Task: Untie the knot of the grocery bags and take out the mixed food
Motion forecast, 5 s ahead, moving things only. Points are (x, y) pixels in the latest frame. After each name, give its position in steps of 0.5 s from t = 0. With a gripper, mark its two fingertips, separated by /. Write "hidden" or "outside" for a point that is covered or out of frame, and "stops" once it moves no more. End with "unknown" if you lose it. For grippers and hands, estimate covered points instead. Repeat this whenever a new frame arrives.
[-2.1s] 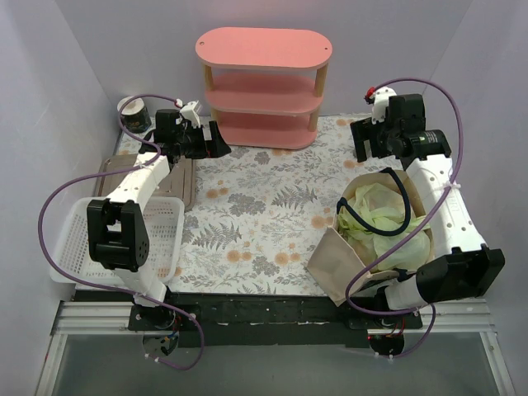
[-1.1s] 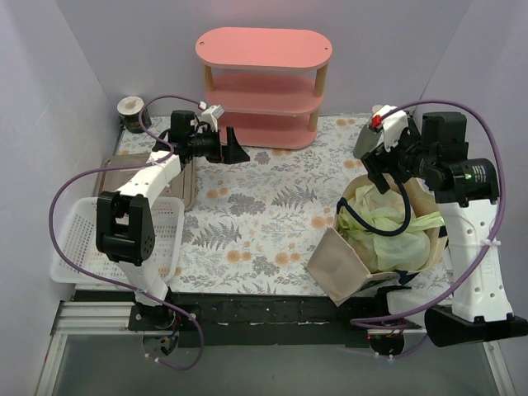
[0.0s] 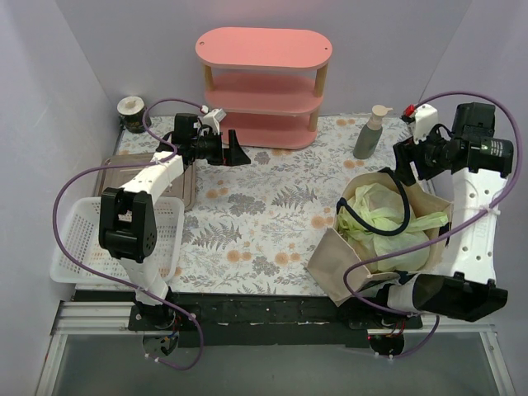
robot's left gripper: (234, 160)/(251, 161) (236, 162)/(254, 164) (235, 165)/(253, 167) (233, 169)/(251, 171) (232, 172)/(251, 175) (233, 173)/(252, 175) (232, 177)/(251, 180) (232, 177)/(251, 180) (237, 179)/(255, 183) (240, 176)/(257, 182) (243, 178)/(259, 183)
robot's right gripper: (394, 176)/(415, 164) (384, 198)/(401, 190) (374, 158)/(386, 151) (383, 120)/(393, 122) (394, 170)/(413, 166) (386, 191)/(402, 191) (370, 163)/(376, 164) (360, 138)/(366, 144) (348, 142)/(363, 143) (339, 138)/(356, 139) (339, 151)/(345, 148)

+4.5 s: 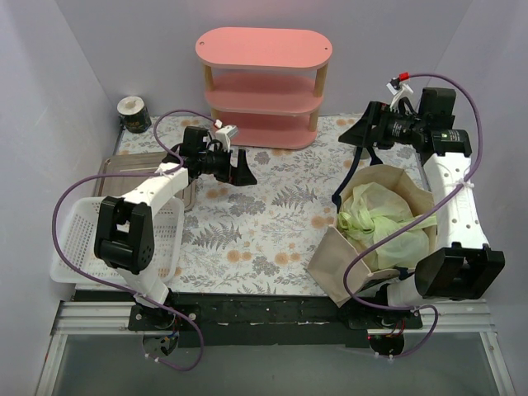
beige canvas tote bag: (377, 233) (378, 234) (379, 235) (380, 235) (384, 231) (399, 213) stops
light green plastic grocery bag: (384, 226) (385, 226) (386, 226) (387, 226) (392, 222) (408, 203) (408, 203) (408, 204) (418, 156) (433, 92) (353, 86)
robot's left gripper: (240, 176)/(257, 182) (243, 178)/(259, 184) (242, 180)/(259, 186) (243, 180)/(260, 186) (244, 180)/(260, 185) (244, 180)/(260, 185) (244, 181)/(260, 186) (245, 182)/(261, 187) (246, 182)/(263, 187) (246, 178)/(262, 182) (239, 168)/(257, 170)
robot's right gripper: (340, 137)/(357, 139) (339, 150)/(344, 147) (389, 127)/(408, 112) (400, 193)/(426, 178) (434, 178)/(434, 178) (421, 158)/(450, 138) (387, 197)/(405, 177) (377, 211)/(395, 193) (404, 184)/(404, 184) (444, 70)/(444, 70) (359, 50)/(359, 50)

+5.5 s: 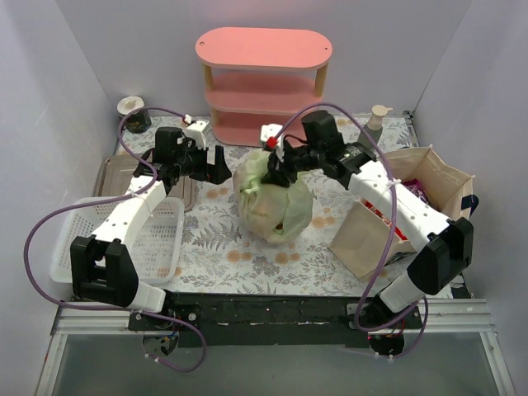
light green plastic grocery bag: (273, 198) (265, 221) (264, 221) (267, 218) (262, 200) (262, 200) (264, 197) (266, 196) (266, 196) (266, 194) (263, 189)
robot's left gripper: (208, 168)/(232, 174) (221, 188)/(239, 200) (225, 198)/(240, 215) (244, 207)/(244, 208) (229, 198)/(243, 211) (235, 180)/(248, 192) (240, 191)/(241, 191) (224, 181)/(237, 191) (247, 175)/(257, 189) (254, 181)/(258, 187) (232, 177)/(233, 178)
robot's right gripper: (260, 180)/(262, 168) (265, 175)/(275, 149) (286, 202)/(295, 181) (295, 210)/(302, 198) (276, 166)/(287, 149) (264, 172)/(273, 152) (275, 167)/(277, 164) (298, 170)/(313, 153) (271, 162)/(278, 137) (274, 166)/(278, 148) (295, 140)/(295, 140)

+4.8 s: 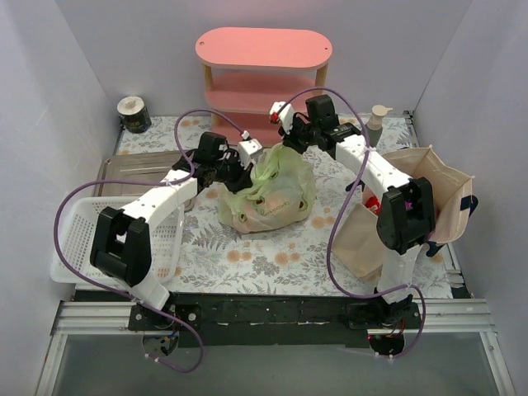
light green plastic grocery bag: (266, 191) (260, 186) (261, 187) (261, 190) (259, 174) (269, 177) (266, 174) (264, 173) (268, 185) (268, 191) (264, 184)
toy pineapple: hidden hidden hidden hidden hidden (277, 180) (273, 177) (269, 174) (272, 189) (274, 195) (269, 186)
robot's left gripper: (252, 184)/(252, 185) (213, 175)/(217, 176) (222, 149)/(242, 155) (232, 156)/(249, 159) (237, 130)/(238, 130) (223, 158)/(224, 159) (220, 125)/(239, 149) (252, 122)/(269, 135) (248, 164)/(248, 165) (237, 195)/(238, 196) (238, 179)/(238, 180)
robot's right gripper: (284, 143)/(284, 143) (309, 149)/(309, 149) (286, 161)/(299, 143) (266, 148)/(278, 131) (277, 114)/(277, 114) (320, 134)/(320, 134) (316, 144)/(331, 128) (270, 170)/(275, 159) (268, 176)/(273, 169) (294, 215)/(298, 207) (275, 183)/(279, 178)

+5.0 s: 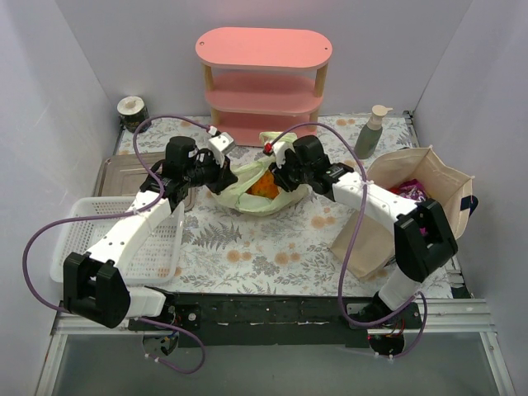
light green plastic grocery bag: (263, 183) (264, 179) (266, 179) (267, 176) (271, 182) (274, 191) (275, 188) (275, 189) (268, 178) (268, 173) (271, 171)
toy pineapple: (269, 185) (270, 177) (273, 176) (275, 178) (280, 194) (284, 204) (283, 198) (283, 200) (275, 179) (278, 175) (277, 171)
robot's left gripper: (238, 179)/(239, 179) (240, 177)/(241, 177) (241, 178)/(242, 178) (244, 177)/(244, 177) (242, 153)/(243, 154) (242, 151)/(243, 151) (243, 142)/(244, 143) (234, 142)/(235, 142) (230, 140)/(249, 152) (244, 122)/(261, 145) (268, 149)/(280, 158)
robot's right gripper: (275, 181)/(279, 177) (275, 170)/(291, 161) (282, 168)/(286, 166) (278, 160)/(278, 160) (285, 184)/(285, 184) (284, 189)/(284, 189) (284, 183)/(284, 183) (291, 195)/(291, 195) (278, 156)/(278, 156) (287, 152)/(287, 152) (285, 146)/(285, 146)

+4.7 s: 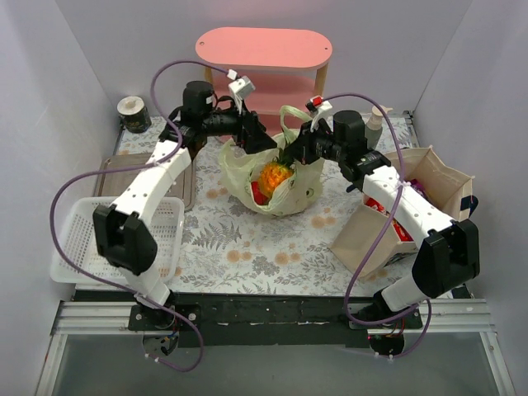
light green plastic grocery bag: (271, 172) (271, 171) (273, 171) (277, 169) stops
toy pineapple: (277, 172) (277, 171) (277, 172) (278, 169) (280, 160) (264, 161) (191, 141) (142, 162) (112, 215) (97, 241) (98, 238)
robot's left gripper: (266, 130)/(277, 144) (271, 149)/(282, 158) (286, 154)/(288, 156) (282, 159)/(283, 160) (288, 137)/(288, 137) (279, 143)/(279, 143) (239, 79)/(241, 80) (111, 152)/(113, 152) (102, 206)/(103, 207) (108, 226)/(110, 227) (97, 215)/(117, 229)
robot's right gripper: (285, 149)/(285, 149) (286, 146)/(286, 146) (286, 148)/(286, 148) (325, 135)/(339, 134) (323, 157)/(333, 156) (325, 122)/(346, 110) (315, 129)/(332, 119) (309, 136)/(325, 128) (301, 143)/(315, 136) (300, 144)/(314, 137) (302, 148)/(316, 139)

